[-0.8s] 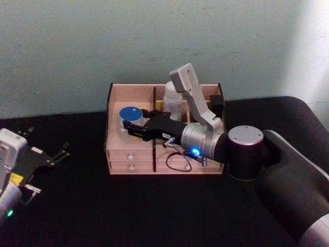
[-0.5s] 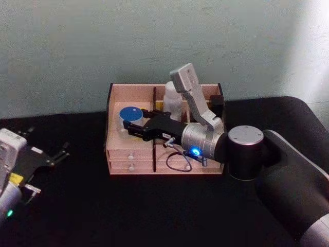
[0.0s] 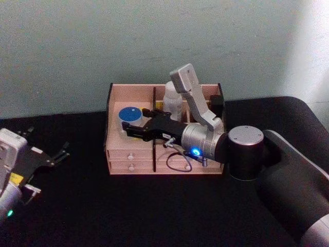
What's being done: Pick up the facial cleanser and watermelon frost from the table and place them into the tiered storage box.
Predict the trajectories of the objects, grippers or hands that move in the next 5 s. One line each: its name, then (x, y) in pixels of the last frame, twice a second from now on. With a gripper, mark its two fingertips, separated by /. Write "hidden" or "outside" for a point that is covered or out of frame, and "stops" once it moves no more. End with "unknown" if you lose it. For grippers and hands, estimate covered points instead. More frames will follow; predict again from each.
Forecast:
robot's right gripper: (125, 124)/(143, 112) (124, 126)/(146, 111) (128, 112)/(152, 97) (150, 137)/(172, 119) (215, 120)/(244, 107) (258, 114)/(293, 109) (264, 126)/(297, 123) stops

